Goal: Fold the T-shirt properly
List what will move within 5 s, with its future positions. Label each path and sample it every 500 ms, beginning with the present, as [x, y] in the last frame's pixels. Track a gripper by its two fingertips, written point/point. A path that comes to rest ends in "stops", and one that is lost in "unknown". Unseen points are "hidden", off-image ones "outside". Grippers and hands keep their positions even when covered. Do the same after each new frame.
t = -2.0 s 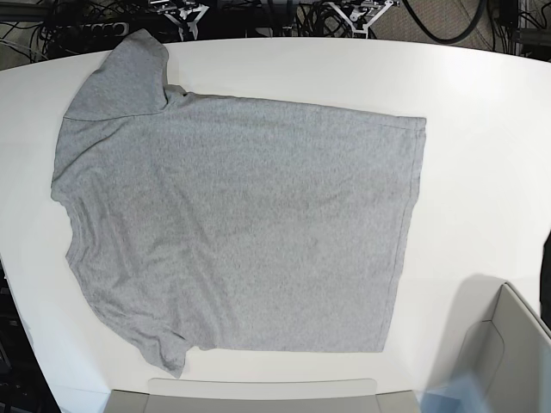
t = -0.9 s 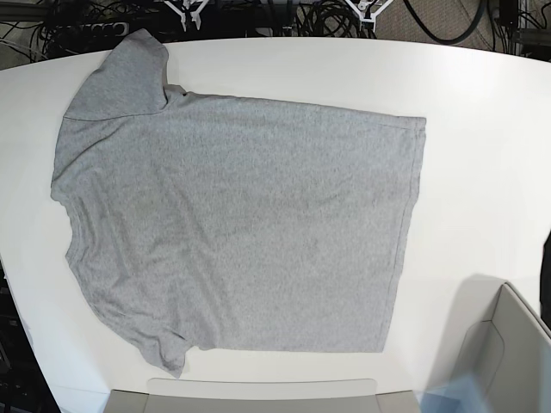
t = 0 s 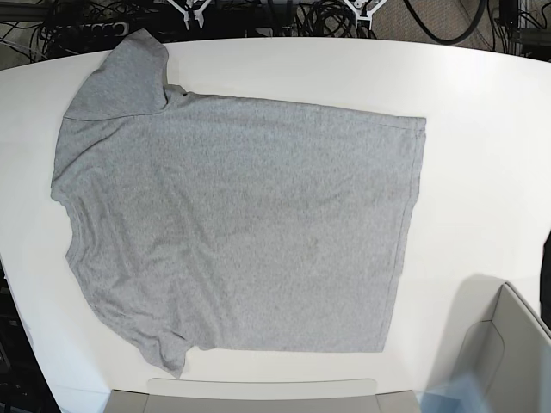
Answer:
robot's left gripper: outside outside [361, 8]/[361, 8] [360, 16]/[360, 16] outside outside outside [419, 14]/[419, 14] [454, 56]/[454, 56] [445, 84]/[444, 84] [386, 147]/[385, 147]
robot's right gripper: outside outside outside outside outside outside outside outside [110, 60]/[109, 60] [96, 91]/[95, 91] [92, 120]/[91, 120]

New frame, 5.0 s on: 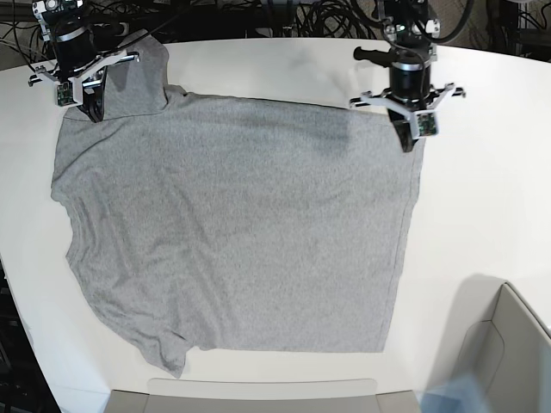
robot's left gripper: [386, 147]/[385, 147] [293, 158]/[292, 158] [301, 149]/[300, 149] [290, 145]/[290, 144] [282, 143]/[281, 142] [286, 140]/[285, 140] [302, 123]/[302, 122] [310, 118]/[309, 118] [310, 120]/[310, 119] [333, 129]/[332, 129] [435, 177]/[428, 176]
robot's right gripper: [92, 120]/[91, 120] [84, 130]/[83, 131] [64, 123]/[64, 123] [10, 149]/[9, 149] [26, 166]/[25, 165] [23, 156]/[12, 150] [61, 108]/[52, 101] [77, 72]/[72, 65] [81, 79]/[77, 71] [109, 98]/[103, 90] [110, 96]/[104, 89]

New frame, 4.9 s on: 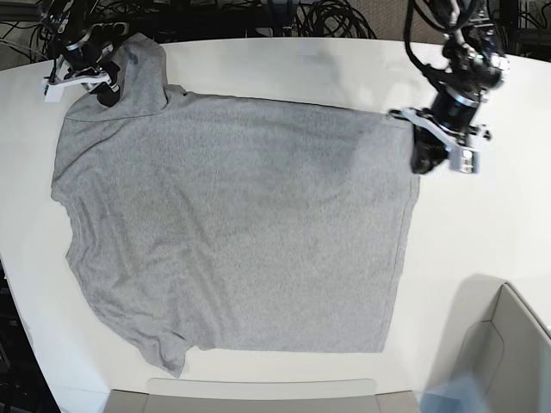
grey T-shirt: [232, 217] [232, 217] [232, 217] [232, 217] [232, 214] [234, 205] [230, 216] [234, 234] [235, 242] [235, 243] [237, 246]
robot's left gripper: [407, 163]/[401, 161] [432, 156]/[423, 158] [427, 147]/[419, 149] [402, 143]/[395, 143] [403, 131]/[402, 131] [425, 125]/[424, 125] [440, 153]/[439, 153] [431, 177]/[430, 177] [417, 208]/[416, 208] [411, 213]/[410, 213] [416, 223]/[415, 223]
robot's right gripper: [110, 98]/[104, 91] [109, 94]/[102, 88] [108, 92]/[101, 85] [112, 92]/[104, 87] [97, 90]/[96, 89] [76, 92]/[75, 91] [51, 122]/[51, 121] [65, 167]/[64, 167] [85, 207]/[84, 207] [88, 231]/[87, 231] [101, 253]/[100, 253]

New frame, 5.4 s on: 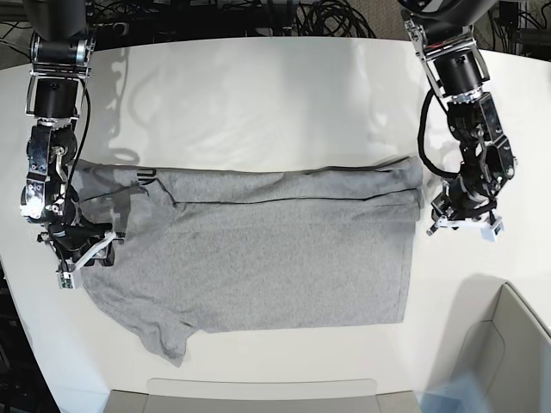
grey T-shirt: [238, 249] [238, 249] [238, 249] [238, 249] [238, 249] [238, 249] [236, 247] [235, 226] [251, 182] [258, 173] [262, 169]
robot's left gripper: [434, 220]/[429, 224] [436, 206]/[429, 208] [418, 204]/[412, 206] [418, 205]/[410, 207] [429, 186]/[420, 189] [406, 183]/[398, 185] [374, 172]/[373, 173] [410, 148]/[408, 148] [438, 109]/[437, 109] [450, 101]/[443, 101] [464, 111]/[457, 111]
robot's right gripper: [107, 261]/[90, 260] [53, 192]/[39, 185] [41, 181]/[29, 173] [63, 180]/[50, 173] [62, 180]/[49, 173] [61, 180]/[49, 173] [65, 177]/[63, 176] [52, 141]/[49, 140] [58, 100]/[56, 100] [69, 98]/[63, 97] [48, 120]/[35, 118]

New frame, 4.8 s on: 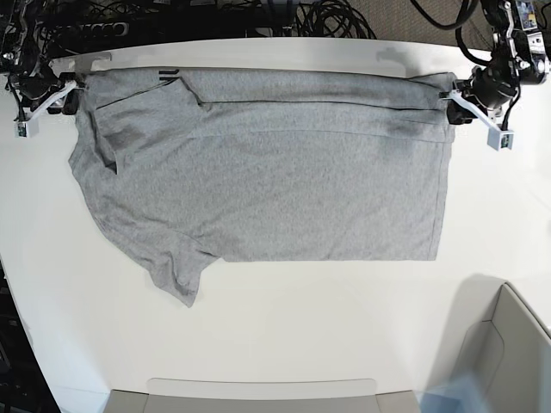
robot's left gripper: [449, 112]/[442, 111] [455, 153]/[448, 153] [435, 166]/[429, 165] [432, 162]/[425, 161] [432, 164]/[426, 164] [421, 160]/[415, 159] [422, 161]/[416, 160] [430, 205]/[424, 205] [425, 249]/[416, 252] [436, 244]/[428, 248] [430, 245]/[421, 248]
robot's right gripper: [69, 111]/[56, 110] [51, 180]/[38, 178] [114, 240]/[100, 241] [145, 196]/[131, 200] [132, 258]/[117, 259] [139, 245]/[126, 243] [156, 244]/[143, 242] [168, 244]/[155, 243] [169, 242]/[156, 241] stops

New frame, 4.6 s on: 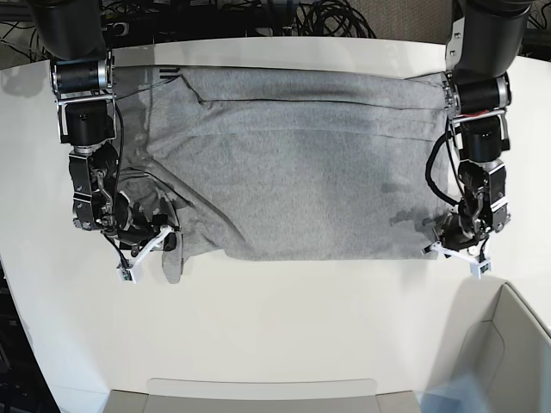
grey T-shirt: [269, 164] [269, 164] [269, 164] [269, 164] [269, 164] [269, 160] [266, 148] [263, 137] [260, 128] [258, 123] [257, 121]
robot's left gripper: [435, 244]/[427, 248] [428, 245]/[420, 249] [410, 245]/[404, 247] [419, 248]/[418, 248] [422, 257]/[421, 257] [446, 237]/[444, 237] [448, 210]/[447, 210] [447, 190]/[446, 189] [444, 158]/[442, 157] [453, 133]/[452, 132] [457, 122]/[446, 119]
robot's right gripper: [167, 239]/[154, 238] [167, 239]/[154, 238] [166, 239]/[155, 238] [161, 241]/[160, 241] [153, 250]/[152, 250] [151, 252]/[150, 253] [134, 237]/[133, 237] [109, 214]/[108, 214] [90, 188]/[89, 188] [77, 154]/[76, 154] [90, 134]/[75, 138]

